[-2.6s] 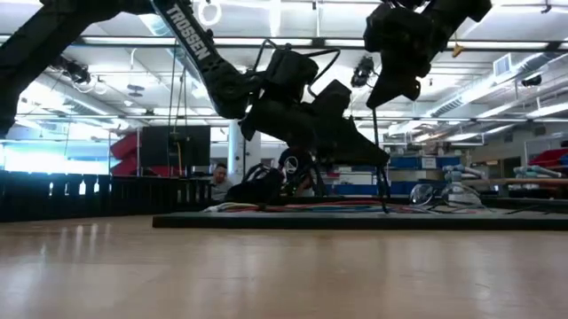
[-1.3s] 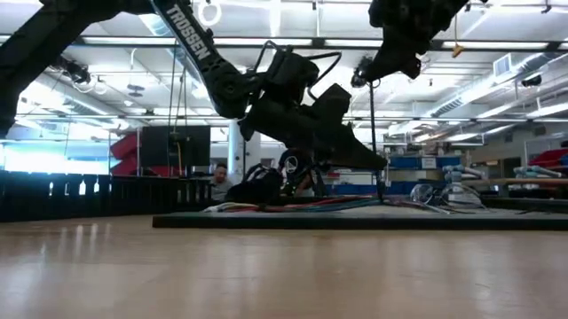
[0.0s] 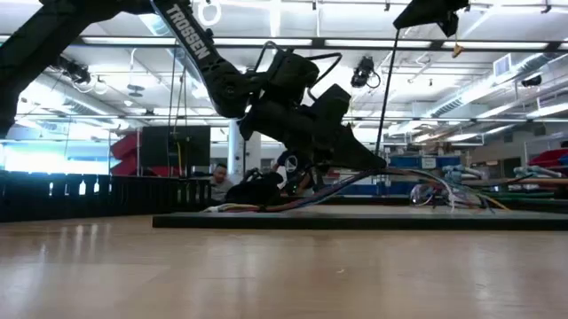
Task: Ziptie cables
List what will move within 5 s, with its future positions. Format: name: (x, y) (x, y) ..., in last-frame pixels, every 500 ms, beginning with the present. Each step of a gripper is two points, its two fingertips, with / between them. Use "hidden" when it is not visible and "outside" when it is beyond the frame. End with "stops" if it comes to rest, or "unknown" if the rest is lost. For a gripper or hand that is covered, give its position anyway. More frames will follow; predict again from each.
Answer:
multicolored cable bundle: (359, 188) (360, 188) (361, 189) (362, 189) (363, 201) (364, 209) stops
black zip tie: (384, 110) (384, 112) (380, 136) (375, 152) (377, 166) (381, 172) stops
long black zip tie: (277, 186) (277, 186) (277, 186) (277, 186) (278, 183) (283, 166) (270, 161) (275, 167) (322, 166) (329, 168) (340, 168)
left gripper: (385, 167)/(386, 163) (385, 168)/(386, 163) (385, 172)/(386, 167) (379, 173)/(383, 165) (364, 162)/(371, 155) (333, 116)/(339, 109) (261, 82)/(267, 78) (199, 49)/(204, 39) (173, 51)/(179, 41) (147, 151)/(154, 145) (127, 187)/(136, 183)
right gripper: (393, 24)/(398, 28) (394, 25)/(398, 30) (390, 42)/(396, 56) (394, 55)/(399, 73) (400, 63)/(405, 81) (405, 92)/(407, 107) (396, 92)/(391, 110) (378, 75)/(371, 100) (353, 79)/(344, 103) (346, 95)/(340, 117) (347, 96)/(341, 118)

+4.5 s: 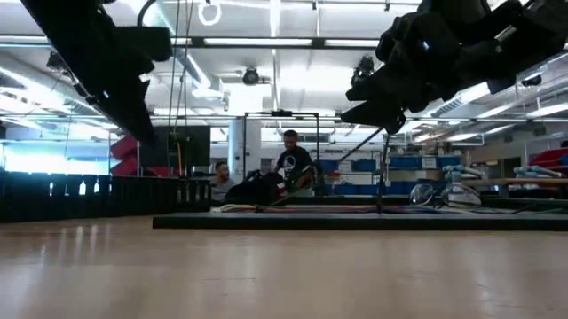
long black zip tie: (328, 168) (339, 168) (349, 168) (351, 167) (351, 167) (351, 167) (351, 167) (351, 167) (351, 167) (351, 167) (340, 173)
black slotted cable duct: (99, 196) (99, 196) (105, 191) (168, 182) (239, 176) (267, 189) (276, 194) stops
left gripper: (149, 147)/(156, 142) (126, 186)/(135, 183) (133, 196)/(144, 193) (206, 184)/(215, 180) (287, 174)/(295, 169) (321, 182)/(329, 178) (320, 161)/(327, 157) (270, 165)/(277, 160) (233, 191)/(245, 187) (224, 210)/(241, 207) (232, 207)/(240, 205)
right gripper: (346, 95)/(340, 117) (347, 96)/(341, 118) (349, 100)/(344, 120) (371, 73)/(365, 92) (396, 45)/(388, 63) (411, 42)/(399, 61) (417, 76)/(408, 94) (411, 141)/(411, 150) (398, 182)/(405, 187) (386, 202)/(396, 206) (391, 206)/(397, 209)

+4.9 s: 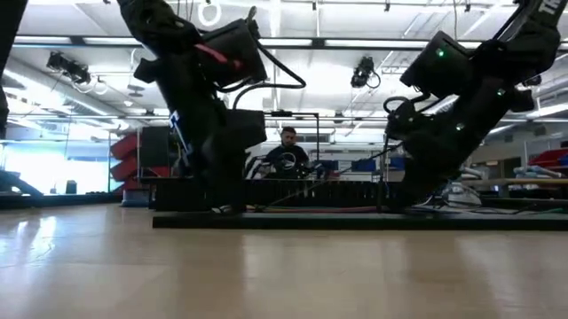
multicolored cable bundle: (364, 209) (353, 200) (328, 184) (302, 168) (277, 152) (284, 160) (291, 169) (301, 178) (308, 187) (312, 191) (318, 192)
black zip tie: (382, 172) (386, 168) (362, 152) (338, 136) (313, 121) (321, 126) (329, 132) (344, 142) (349, 156) (352, 162) (357, 160)
long black zip tie: (351, 167) (297, 197) (251, 198) (206, 200) (160, 202) (173, 181) (186, 159) (223, 148) (248, 143) (266, 137) (267, 162)
left gripper: (232, 212)/(240, 210) (234, 187)/(240, 184) (211, 179)/(217, 176) (187, 170)/(193, 168) (163, 162)/(169, 160) (162, 165)/(168, 163) (161, 168)/(167, 166) (162, 168)/(168, 167) (163, 169)/(169, 167) stops
right gripper: (390, 207)/(396, 210) (399, 202)/(404, 206) (374, 179)/(379, 183) (349, 157)/(354, 159) (325, 134)/(329, 136) (334, 139)/(339, 142) (343, 145)/(348, 147) (360, 155)/(365, 156) (369, 174)/(373, 174) (371, 181)/(375, 181) (383, 184)/(388, 184)

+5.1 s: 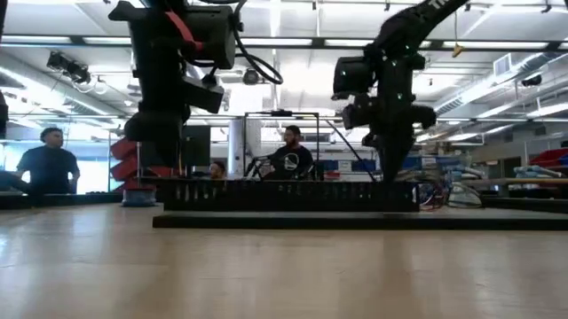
black zip tie: (359, 159) (361, 164) (365, 170) (371, 178) (372, 178) (372, 178) (371, 179) (365, 183) (362, 184) stops
long black zip tie: (266, 168) (274, 159) (280, 148) (280, 138) (280, 142) (280, 142) (280, 140) (273, 137) (266, 133) stops
left gripper: (167, 171)/(173, 169) (167, 171)/(173, 169) (167, 171)/(173, 169) (166, 171)/(173, 169) (163, 171)/(172, 169) (152, 179)/(159, 177) (145, 183)/(152, 182) stops
right gripper: (386, 185)/(391, 185) (388, 186)/(393, 186) (388, 186)/(393, 186) (386, 184)/(393, 184) (401, 164)/(409, 162) (417, 180)/(424, 179) (426, 191)/(433, 191) (427, 199)/(433, 199) (428, 201)/(434, 201) (437, 195)/(443, 195) (447, 193)/(454, 193)

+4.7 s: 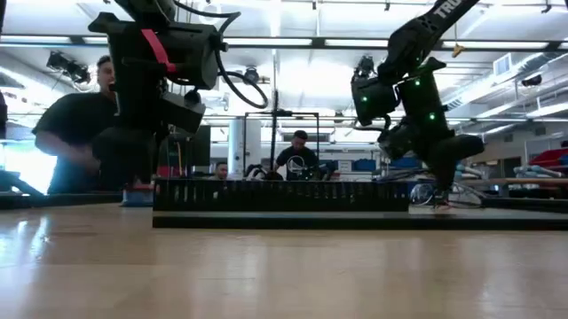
black zip tie: (360, 186) (359, 186) (359, 186) (359, 186) (362, 186) (366, 185) (369, 184) (370, 183) (367, 177) (362, 170) (357, 162)
long black zip tie: (274, 142) (262, 131) (265, 132) (265, 132) (261, 142) (253, 159) (246, 176) (241, 173) (239, 168) stops
right gripper: (442, 191)/(448, 191) (451, 194)/(458, 194) (409, 162)/(418, 161) (387, 161)/(393, 161) (378, 164)/(383, 164) (379, 170)/(383, 170) (379, 175)/(383, 175) (374, 175)/(380, 175) (370, 174)/(377, 174) (367, 172)/(374, 172) (364, 171)/(372, 171)

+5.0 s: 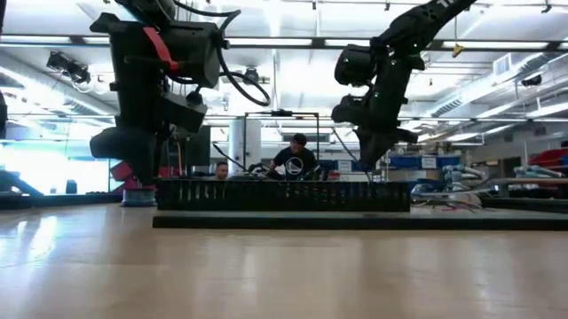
black zip tie: (357, 162) (366, 178) (369, 186) (369, 188) (369, 188) (369, 188) (369, 188) (361, 183) (349, 175) (353, 175) (354, 173)
right gripper: (364, 171)/(372, 171) (363, 176)/(369, 177) (361, 190)/(367, 191) (352, 171)/(358, 171) (359, 163)/(369, 163) (359, 168)/(370, 169) (359, 173)/(372, 174) (359, 179)/(370, 179) (361, 183)/(367, 183) (367, 183)/(372, 183) (368, 180)/(374, 180)

